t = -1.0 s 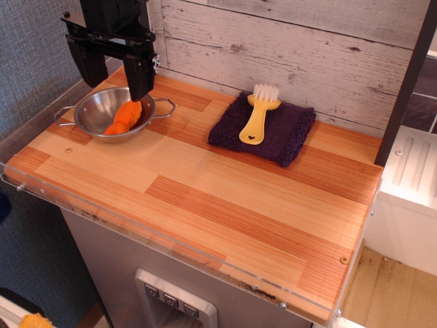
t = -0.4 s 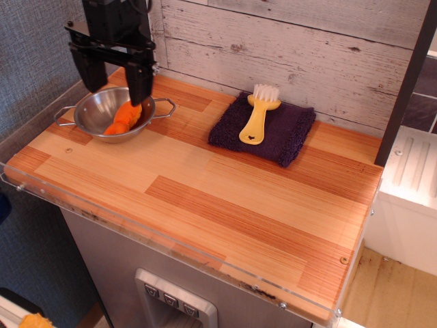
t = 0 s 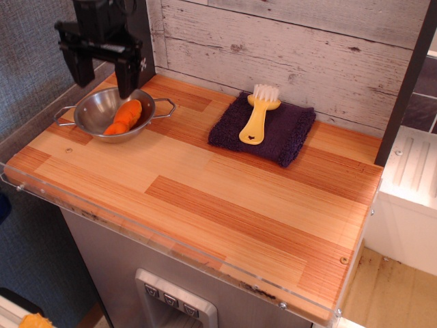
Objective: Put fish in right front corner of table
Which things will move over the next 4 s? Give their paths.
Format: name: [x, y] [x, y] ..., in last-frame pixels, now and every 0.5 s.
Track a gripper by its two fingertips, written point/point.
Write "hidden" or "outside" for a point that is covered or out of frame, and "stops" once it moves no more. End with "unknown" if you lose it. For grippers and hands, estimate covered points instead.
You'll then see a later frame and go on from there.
orange plush fish: [124, 119] [124, 119] [121, 120] [115, 116] [102, 70] [181, 139] [260, 208] [267, 222] [268, 228]
black robot gripper: [83, 87]/[125, 98] [85, 111]/[126, 122] [88, 123]/[130, 133] [98, 123]/[126, 130] [89, 74]/[115, 79] [166, 145]/[195, 152] [243, 216]/[274, 225] [235, 210]/[276, 223] [214, 183]/[270, 202]

